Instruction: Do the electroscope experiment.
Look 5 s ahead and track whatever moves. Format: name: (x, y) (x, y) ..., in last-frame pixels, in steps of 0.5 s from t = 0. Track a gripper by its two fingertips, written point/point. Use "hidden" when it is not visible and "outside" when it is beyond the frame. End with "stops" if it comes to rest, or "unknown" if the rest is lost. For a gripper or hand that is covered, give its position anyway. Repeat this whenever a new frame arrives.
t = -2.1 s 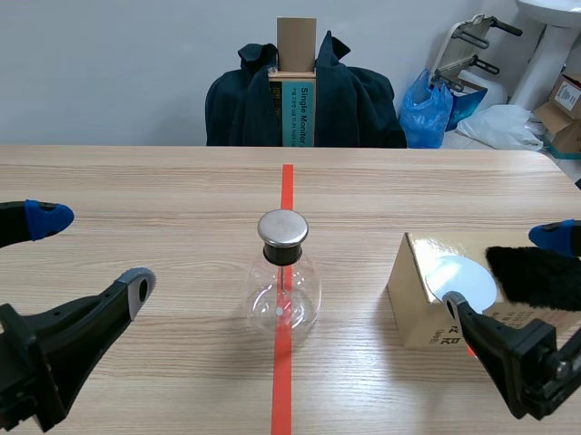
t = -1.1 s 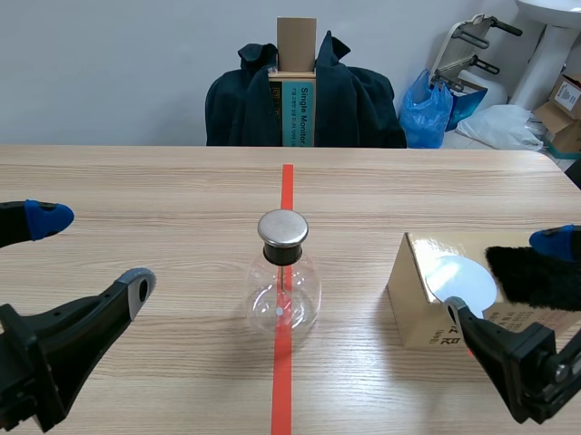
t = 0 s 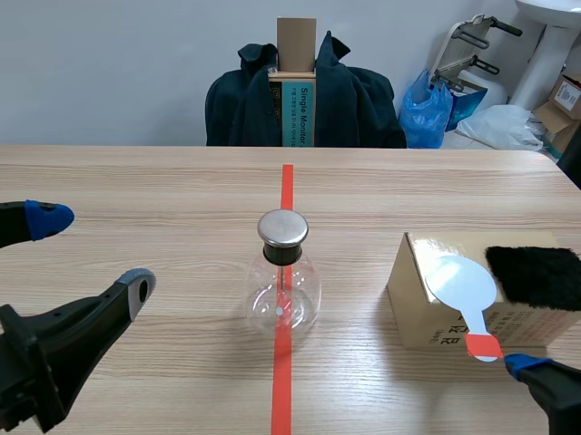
white round paddle with red-taped handle: (466, 297) (466, 297) (466, 297) (466, 296) (533, 214) hidden hidden hidden (399, 68) (363, 129) (328, 189)
robot's left gripper: (62, 218)/(137, 268) (62, 218)/(137, 268) (62, 218)/(137, 268) (62, 217)/(137, 267) (62, 216)/(137, 267) (105, 266)/(105, 266) (142, 259)/(142, 259) (214, 295)/(214, 295) stops
robot's right gripper: outside/(512, 370) (458, 356)/(481, 291) (461, 361)/(484, 297) (474, 344)/(476, 339) (508, 317)/(509, 316) outside outside outside (408, 148)/(409, 147) (370, 223)/(370, 222) (355, 243)/(355, 242)

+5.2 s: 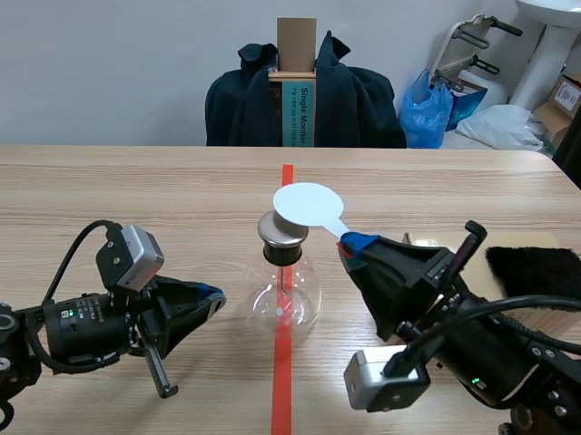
white round paddle with red-taped handle: (314, 213) (293, 230) (306, 223) (344, 205) (336, 207) (298, 225) (290, 230) (335, 205) (422, 130) (501, 113) hidden
robot's left gripper: (219, 295)/(219, 295) (219, 295)/(219, 295) (218, 295)/(218, 295) (218, 295)/(218, 295) (218, 295)/(218, 295) (218, 295)/(218, 295) (218, 295)/(218, 295) (218, 295)/(218, 295) (218, 295)/(218, 295) (218, 296)/(218, 296) (156, 278)/(156, 278)
robot's right gripper: (347, 249)/(347, 248) (329, 269)/(329, 268) (329, 269)/(329, 268) (374, 235)/(375, 234) (370, 235)/(370, 233) (335, 261)/(336, 260) (329, 268)/(330, 266) (355, 244)/(356, 243) (424, 186)/(425, 185) (521, 154)/(523, 152) outside

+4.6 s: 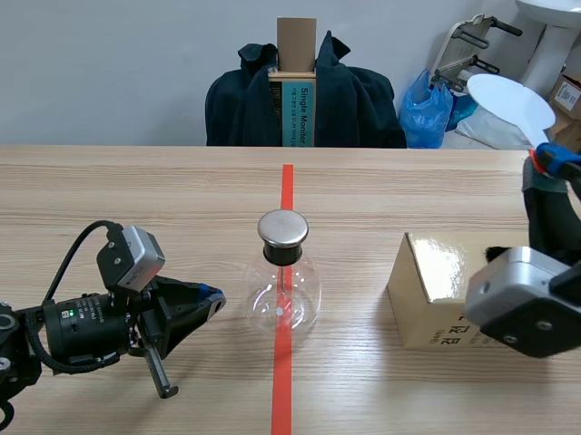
white round paddle with red-taped handle: (516, 112) hidden hidden (579, 253) (561, 268) (562, 283) (518, 293) (517, 296) (579, 292) (579, 295) (534, 304)
robot's left gripper: (218, 296)/(218, 296) (133, 289)/(133, 289) (53, 257)/(81, 348) stops
robot's right gripper: (535, 160)/(537, 158) outside outside outside (573, 317)/(574, 316) (556, 339)/(557, 338) (544, 346)/(544, 345) (541, 352)/(542, 351) outside outside (575, 358)/(576, 356)

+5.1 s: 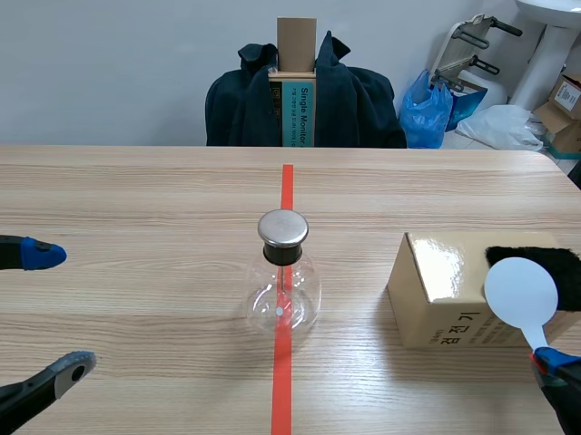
white round paddle with red-taped handle: (525, 306) (536, 303) (555, 297) (577, 238) hidden hidden hidden hidden hidden (415, 51) (386, 121)
robot's left gripper: (55, 258)/(83, 347) (55, 258)/(83, 347) (55, 258)/(83, 347) (55, 258)/(83, 347) (55, 258)/(83, 347) (55, 259)/(83, 348) (112, 294)/(112, 294) (201, 285)/(201, 285) stops
robot's right gripper: (544, 365)/(544, 363) (549, 361)/(549, 360) (565, 357)/(565, 355) outside outside outside outside outside (570, 73)/(572, 71) (391, 92)/(392, 90) (358, 200)/(359, 199)

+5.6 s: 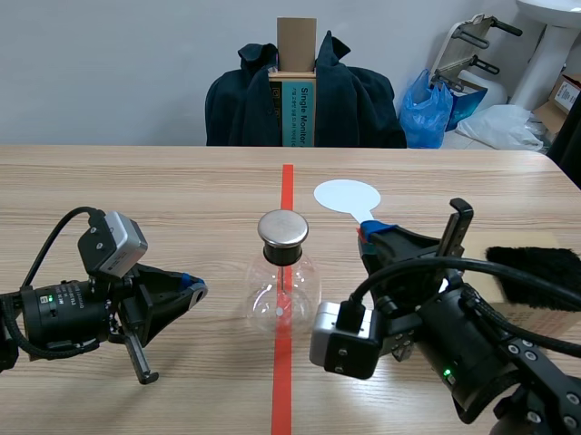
white round paddle with red-taped handle: (351, 204) (317, 217) (286, 229) (328, 214) (369, 198) (385, 192) (327, 210) (298, 222) (316, 217) (362, 202) (348, 208)
robot's right gripper: (363, 235)/(363, 234) (337, 250)/(337, 249) (314, 267)/(314, 266) (317, 265)/(317, 264) (371, 234)/(371, 233) (401, 225)/(402, 224) (343, 248)/(343, 246) (318, 264)/(318, 263) (326, 258)/(326, 257) (387, 233)/(387, 231) (366, 240)/(366, 239)

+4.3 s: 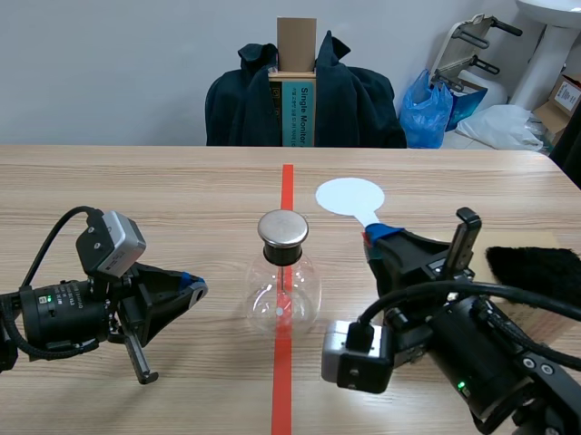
white round paddle with red-taped handle: (354, 205) (374, 198) (308, 221) (289, 233) (286, 235) (296, 227) (307, 219) (336, 205) (362, 196) (312, 216) (286, 228)
robot's right gripper: (365, 240)/(366, 239) (388, 233)/(388, 231) (332, 258)/(332, 256) (316, 270)/(316, 269) (314, 272)/(314, 270) (314, 272)/(314, 270) (316, 270)/(316, 269) (353, 242)/(353, 241) (390, 227)/(391, 226) (331, 254)/(332, 253) (311, 269)/(311, 268)

